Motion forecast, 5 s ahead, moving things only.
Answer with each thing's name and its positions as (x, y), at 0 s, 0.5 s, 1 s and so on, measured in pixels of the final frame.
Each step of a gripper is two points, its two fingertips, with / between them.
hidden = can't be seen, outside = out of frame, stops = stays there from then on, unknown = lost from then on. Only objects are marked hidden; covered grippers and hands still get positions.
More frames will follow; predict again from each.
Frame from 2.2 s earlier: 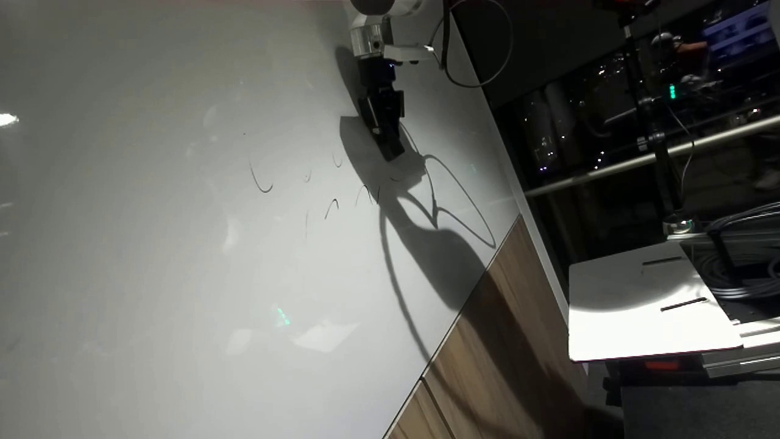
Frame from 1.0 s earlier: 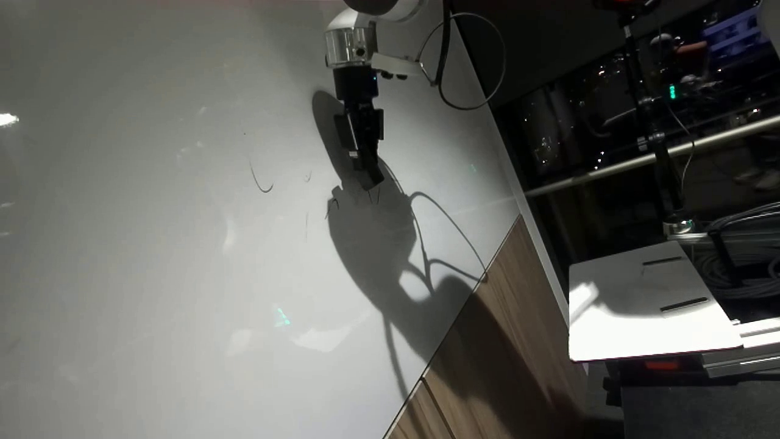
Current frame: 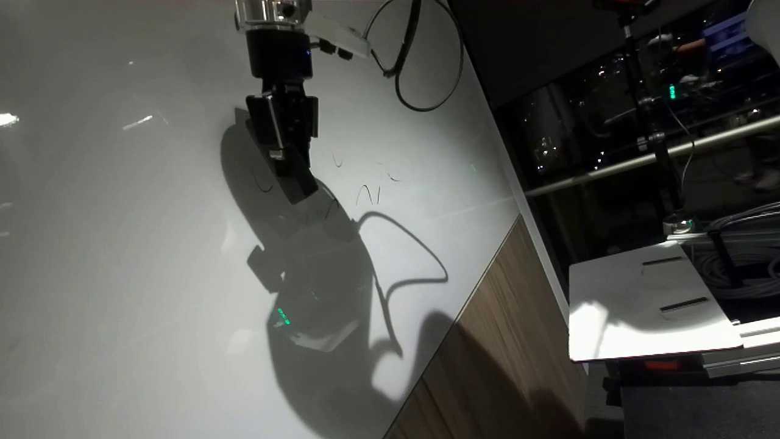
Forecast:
black whiteboard eraser: (283, 150) (234, 154) (234, 159) (257, 165) (283, 162) (326, 153) (366, 141) (387, 138) (393, 145) (395, 151) (392, 156)
gripper: (303, 168)/(287, 176) (254, 172)/(231, 180) (260, 181)/(239, 190) (278, 177)/(260, 186) (302, 174)/(286, 183) (344, 163)/(331, 171) (383, 148)/(373, 155) (401, 144)/(391, 152) (406, 151)/(396, 158) (409, 158)/(399, 166) (408, 162)/(398, 170)

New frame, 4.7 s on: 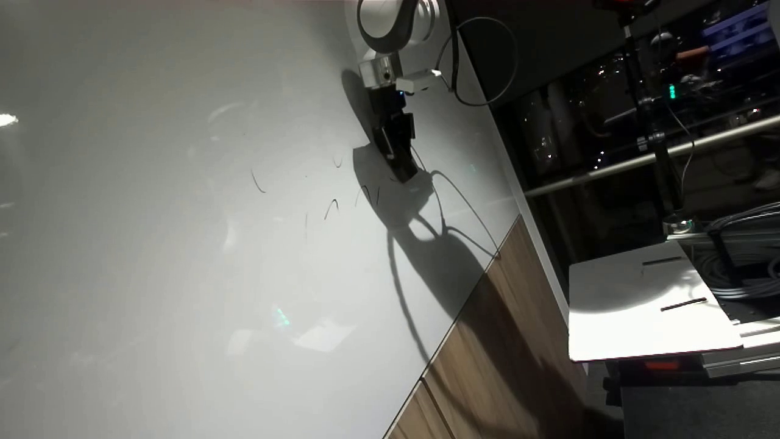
black whiteboard eraser: (395, 152) (389, 159) (377, 166) (356, 173) (319, 182) (293, 191) (294, 197) (296, 203) (321, 195) (357, 181) (385, 168)
gripper: (408, 159)/(398, 167) (406, 165)/(396, 173) (390, 175)/(379, 183) (375, 181)/(362, 189) (339, 193)/(324, 201) (300, 210)/(280, 218) (296, 220)/(276, 229) (311, 219)/(293, 228) (332, 213)/(317, 222) (372, 190)/(359, 198) (408, 170)/(398, 177)

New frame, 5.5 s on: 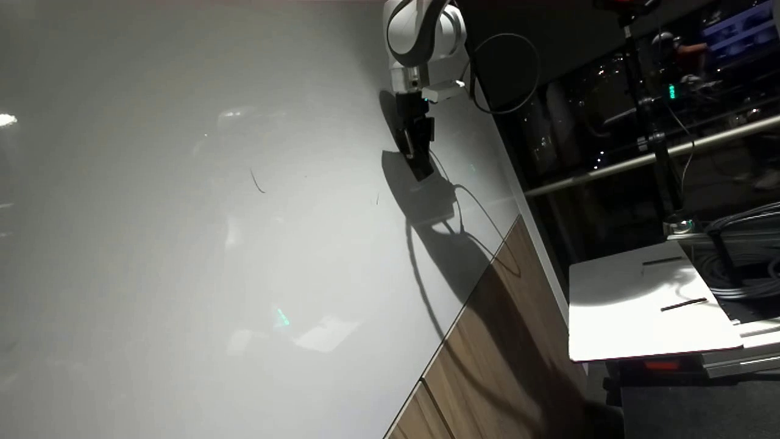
black whiteboard eraser: (414, 154) (386, 156) (345, 152) (300, 135) (260, 130) (249, 164) (259, 173) (270, 180) (256, 184) (236, 188) (216, 191)
gripper: (425, 160)/(415, 166) (397, 167)/(388, 174) (367, 170)/(356, 176) (316, 149)/(302, 154) (280, 148)/(262, 152) (269, 178)/(252, 185) (282, 191)/(267, 200) (291, 189)/(277, 199) (285, 192)/(272, 202) (244, 191)/(227, 202) (239, 199)/(220, 211)

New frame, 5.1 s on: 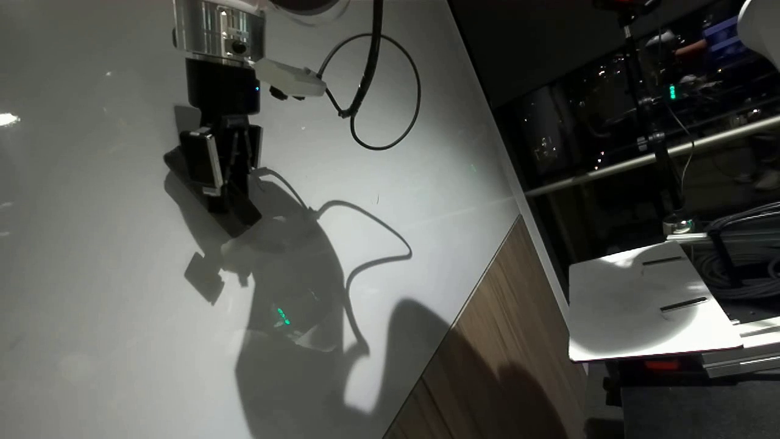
black whiteboard eraser: (213, 191) (263, 181) (295, 171) (312, 166) (330, 164) (351, 176) (377, 214) (394, 232) (395, 217) (403, 193) (427, 176)
gripper: (241, 200)/(222, 212) (283, 192)/(267, 202) (317, 177)/(302, 186) (328, 173)/(315, 182) (348, 171)/(336, 181) (359, 169)/(347, 179) (391, 221)/(382, 233) (405, 235)/(397, 248) (405, 220)/(397, 230) (414, 197)/(406, 207) (422, 173)/(416, 182)

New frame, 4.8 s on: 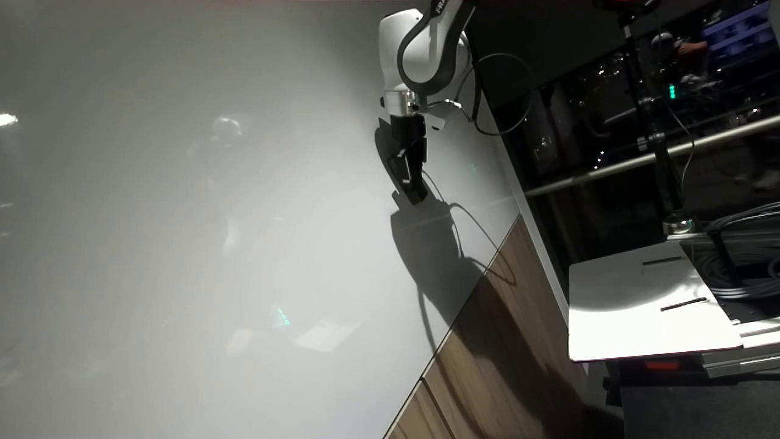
black whiteboard eraser: (408, 178) (468, 176) (541, 201) (577, 229) (587, 244) (590, 254) (587, 274) (585, 280) stops
gripper: (418, 182)/(411, 191) (465, 172)/(462, 180) (558, 201)/(561, 210) (594, 229)/(596, 241) (600, 246)/(601, 260) (604, 252)/(606, 266) (604, 249)/(606, 269) (596, 247)/(599, 270) (562, 244)/(572, 259) (566, 246)/(586, 258) (546, 254)/(567, 268)

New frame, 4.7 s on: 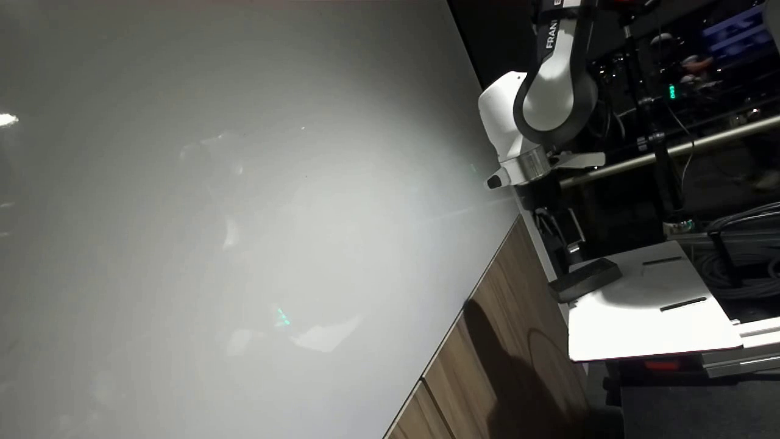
black whiteboard eraser: (585, 280) (585, 280) (585, 280) (584, 280) (574, 280) (558, 266) (576, 276) (572, 282) (578, 285) (582, 289) (584, 294)
gripper: (557, 249)/(578, 262) (547, 256)/(569, 270) (559, 262)/(581, 276) (568, 269)/(589, 283) (566, 277)/(578, 286) (546, 258)/(555, 271) (570, 270)/(574, 284) (564, 276)/(566, 290) (569, 278)/(572, 292) (576, 281)/(578, 295) (572, 271)/(577, 296)

